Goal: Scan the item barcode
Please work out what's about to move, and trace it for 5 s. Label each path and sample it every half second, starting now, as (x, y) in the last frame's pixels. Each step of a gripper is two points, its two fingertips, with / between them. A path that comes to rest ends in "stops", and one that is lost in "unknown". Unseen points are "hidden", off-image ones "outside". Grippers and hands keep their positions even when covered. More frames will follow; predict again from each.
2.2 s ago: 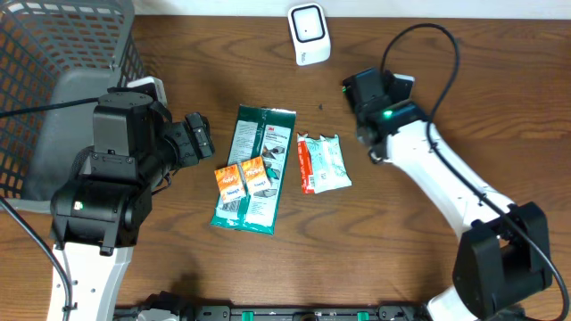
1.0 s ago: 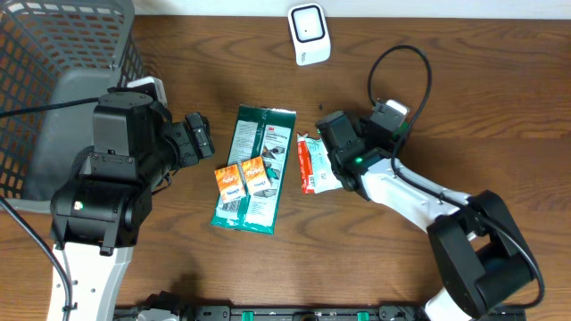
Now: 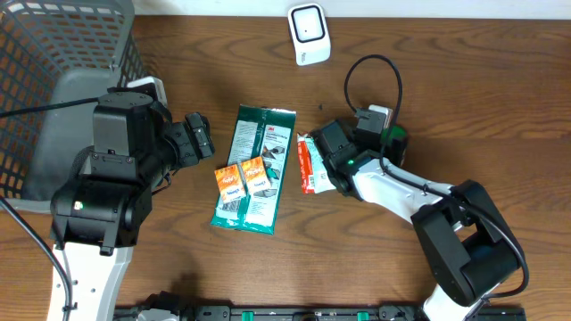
green-lidded jar: (393, 144) (390, 152) (390, 152) (390, 152) (390, 152) (390, 152) (389, 152) (396, 160) (402, 165) stops
robot's right gripper: (374, 131)/(403, 139) (371, 137)/(411, 143) (393, 114)/(441, 121) (388, 149)/(428, 154) (381, 138)/(429, 149) (366, 131)/(411, 140) (384, 134)/(421, 154) (383, 141)/(417, 164) (389, 131)/(429, 148) (386, 144)/(424, 159) (387, 149)/(416, 158)

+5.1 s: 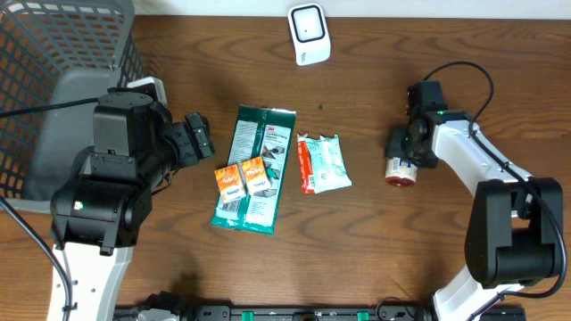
green-lidded jar: (401, 165) (410, 134) (403, 137) (396, 141) (396, 138) (404, 133) (402, 137) (402, 138) (398, 142) hidden (391, 147)
robot's right gripper: (390, 150)/(414, 156) (400, 111)/(423, 115) (387, 100)/(412, 108) (383, 126)/(405, 132) (383, 118)/(404, 125) (390, 111)/(410, 122) (386, 117)/(406, 128) (387, 119)/(410, 131) (378, 117)/(415, 136) (377, 111)/(422, 122) (413, 110)/(458, 129)

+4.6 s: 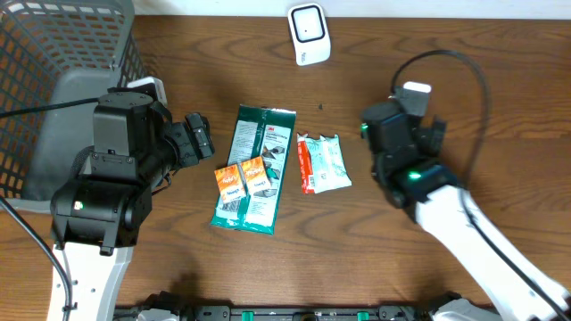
robot's right gripper: (383, 107)/(432, 117) (407, 113)/(447, 133) (379, 132)/(410, 155) (375, 143)/(404, 160) (377, 143)/(402, 150) (366, 157)/(396, 146) (366, 153)/(398, 154) (368, 146)/(391, 151) (368, 153)/(392, 146) (367, 125)/(410, 122) (368, 126)/(407, 133)

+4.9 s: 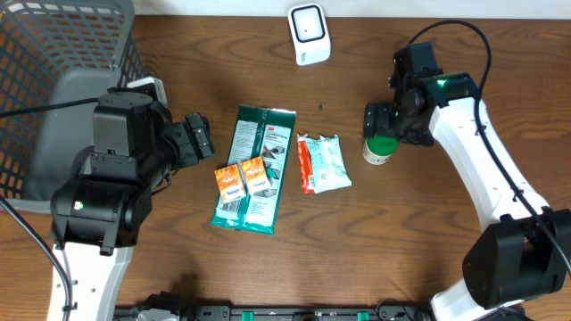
green-lidded jar: (380, 146) (380, 146) (380, 146) (380, 146) (380, 146) (368, 106) (355, 66) (360, 14) hidden hidden hidden
robot's right gripper: (366, 129)/(405, 135) (365, 132)/(403, 136) (362, 143)/(393, 143) (362, 144)/(392, 144) (361, 145)/(393, 145) (365, 144)/(388, 144) (345, 65)/(371, 58) (355, 9)/outside outside outside outside

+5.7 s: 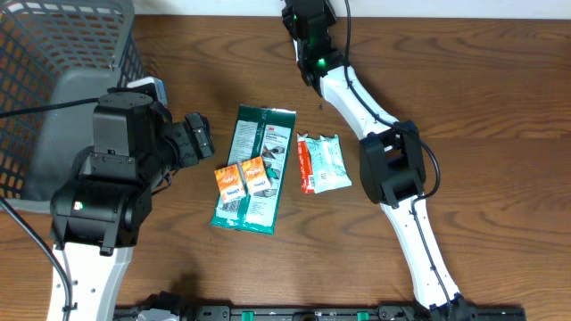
green-lidded jar: hidden hidden (429, 68) (478, 128) (476, 158) (480, 160) stops
robot's right gripper: (297, 1)/outside (299, 20)/(322, 9) (418, 65)/(448, 60) (464, 120)/(490, 127) (466, 149)/(488, 161) (464, 147)/(499, 171) (480, 109)/(513, 138) (412, 104)/(443, 127) (340, 142)/(375, 147) (304, 157)/(338, 153) (306, 164)/(341, 159)

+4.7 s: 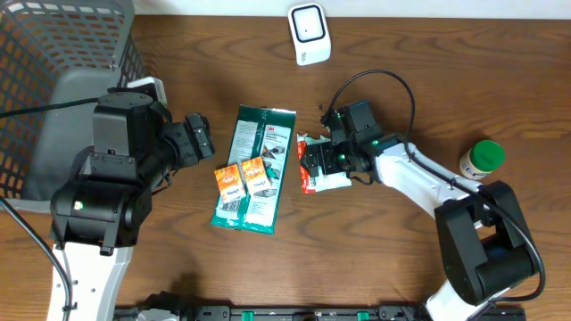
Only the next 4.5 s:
robot's right gripper: (302, 162)/(336, 156) (307, 164)/(343, 160) (308, 164)/(344, 161) (319, 147)/(355, 146) (327, 151)/(364, 152) (326, 160)/(362, 161) (332, 151)/(365, 154) (331, 151)/(363, 153) (323, 154)/(356, 154) (323, 152)/(357, 152)

